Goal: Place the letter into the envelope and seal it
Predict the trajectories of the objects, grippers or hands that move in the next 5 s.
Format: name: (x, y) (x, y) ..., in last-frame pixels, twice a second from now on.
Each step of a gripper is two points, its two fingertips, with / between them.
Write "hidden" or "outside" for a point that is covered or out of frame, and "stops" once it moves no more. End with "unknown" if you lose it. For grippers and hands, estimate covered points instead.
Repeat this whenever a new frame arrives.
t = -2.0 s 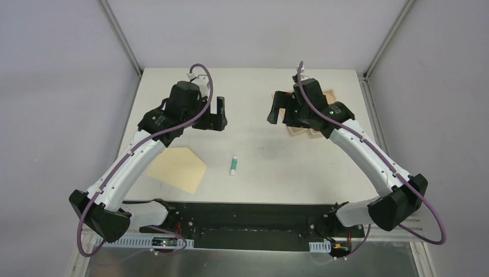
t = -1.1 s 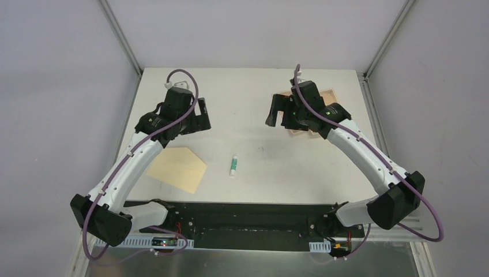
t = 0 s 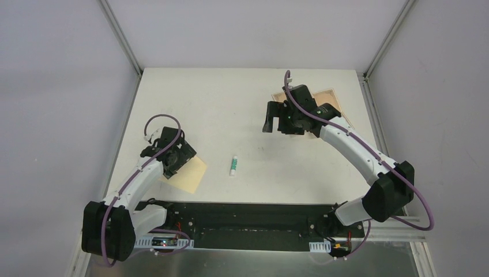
cream envelope: (177, 168) (182, 160) (194, 145) (197, 140) stops
tan letter with cream back: (300, 111) (300, 111) (300, 111) (300, 111) (300, 111) (300, 110) (300, 109) (299, 108) (298, 108) (297, 105) (289, 87)
robot's left gripper: (176, 170)/(192, 155) (181, 164)/(196, 150) (194, 145)/(209, 133) (203, 137)/(221, 128) (212, 124)/(231, 119) (214, 125)/(233, 121) (214, 126)/(233, 122) (214, 126)/(233, 122) (214, 126)/(233, 122) (216, 126)/(234, 121) (215, 114)/(234, 111)
robot's right gripper: (264, 130)/(285, 131) (264, 131)/(286, 132) (266, 130)/(287, 132) (280, 123)/(300, 130) (314, 109)/(327, 123) (328, 111)/(336, 126) (324, 111)/(330, 125) (323, 110)/(326, 120) (319, 113)/(321, 119) (317, 111)/(317, 111) (303, 81)/(303, 81)

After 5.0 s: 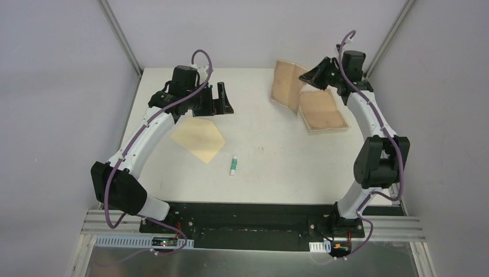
tan letter with cream back: (289, 86) (277, 86) (273, 87) (272, 88) (268, 86) (261, 85) (259, 86) (256, 81) (254, 76) (252, 68) (251, 61)
robot's left gripper: (215, 112)/(234, 110) (227, 91)/(241, 95) (239, 74)/(246, 85) (244, 72)/(246, 80) (251, 78)/(251, 78) (253, 77)/(253, 77) (257, 77)/(257, 77) (249, 69)/(249, 69) (245, 69)/(245, 69) (244, 66)/(244, 66) (243, 56)/(243, 56)
robot's right gripper: (301, 77)/(301, 77) (295, 77)/(295, 77) (298, 79)/(298, 79) (297, 79)/(297, 79) (298, 78)/(298, 78) (271, 84)/(279, 87) (256, 74)/(265, 81) (257, 66)/(267, 75) (268, 65)/(280, 74) (288, 66)/(299, 78) (279, 68)/(285, 82)

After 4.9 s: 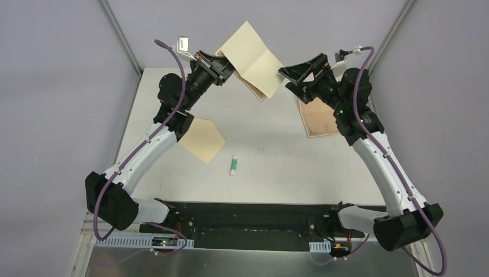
tan letter with cream back: (251, 61) (252, 59) (255, 61) (265, 65) (264, 81) (255, 83) (257, 80) (259, 82) (256, 85) stops
robot's left gripper: (243, 57)/(243, 57) (243, 55)/(243, 55) (243, 59)/(244, 58) (211, 65)/(219, 63) (217, 74)/(224, 71) (226, 74)/(229, 75) (239, 79)/(240, 83) (246, 81)/(247, 84) (247, 78)/(246, 79) (246, 79)/(246, 79) (243, 75)/(243, 75)
robot's right gripper: (280, 69)/(287, 83) (268, 68)/(270, 76) (268, 73)/(268, 73) (279, 73)/(279, 73) (281, 86)/(281, 86) (272, 85)/(272, 85) (265, 80)/(265, 80) (259, 81)/(259, 81) (256, 84)/(256, 84) (255, 86)/(255, 86) (277, 94)/(283, 90)

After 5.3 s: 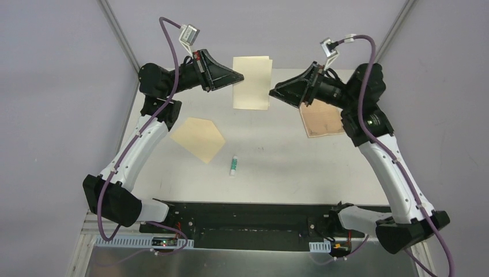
cream envelope: (199, 138) (199, 138) (199, 138) (199, 138) (199, 138) (199, 138) (199, 138) (200, 136) (213, 131) (221, 130) (223, 130)
tan letter with cream back: (252, 83) (253, 83) (253, 84) (253, 84) (256, 87) (265, 99) (272, 112) (275, 120) (278, 125) (269, 121) (253, 117)
robot's left gripper: (243, 76)/(243, 76) (244, 75)/(244, 75) (245, 77)/(245, 77) (245, 77)/(245, 77) (244, 77)/(244, 77) (209, 99)/(224, 89) (182, 126)/(197, 112) (183, 132)/(197, 119) (204, 117)/(219, 106) (218, 115)/(233, 106) (200, 110)/(209, 103)
robot's right gripper: (270, 91)/(275, 86) (256, 84)/(259, 83) (252, 82)/(253, 82) (252, 84)/(253, 84) (252, 86)/(252, 86) (265, 99)/(265, 99) (272, 116)/(272, 116) (275, 121)/(275, 121) (277, 125)/(277, 125) (272, 127)/(272, 127) (249, 110)/(249, 110)

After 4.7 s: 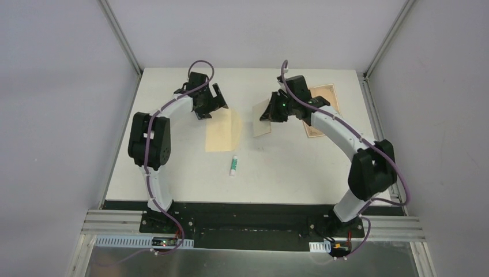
cream envelope: (223, 130) (223, 130) (224, 130) (226, 131) (228, 131) (231, 131) (235, 131) stops
tan letter with cream back: (262, 118) (245, 116) (241, 120) (240, 125) (240, 127) (239, 126) (244, 126) stops
robot's left gripper: (212, 115)/(227, 106) (203, 116)/(209, 112) (205, 123)/(208, 121) (210, 124)/(212, 123) (212, 125)/(214, 123) (215, 126)/(217, 124) (214, 126)/(217, 124) (216, 127)/(220, 124) (222, 128)/(224, 126) stops
robot's right gripper: (261, 119)/(261, 119) (244, 114)/(244, 114) (242, 118)/(242, 118) (240, 125)/(240, 125) (238, 129)/(238, 129) (235, 128)/(235, 128) (236, 125)/(241, 128) (241, 124)/(248, 126) (246, 124)/(252, 126) stops

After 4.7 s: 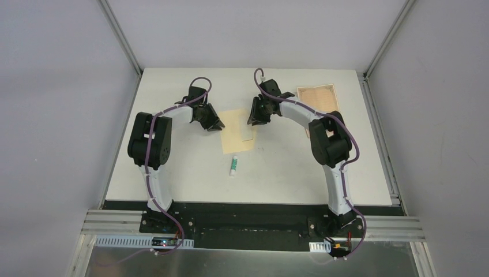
robot's left gripper: (222, 127)/(225, 125) (222, 127)/(225, 125) (223, 126)/(226, 123) (223, 124)/(226, 122) (219, 115)/(223, 112) (219, 117)/(222, 114) (221, 115)/(224, 113) stops
robot's right gripper: (249, 122)/(252, 123) (248, 126)/(252, 126) (242, 127)/(245, 127) (241, 126)/(247, 127) (241, 121)/(247, 122) (241, 121)/(246, 122) (238, 119)/(244, 120) (238, 119)/(244, 120) (238, 119)/(244, 119) (237, 118)/(244, 119) (234, 118)/(245, 118)

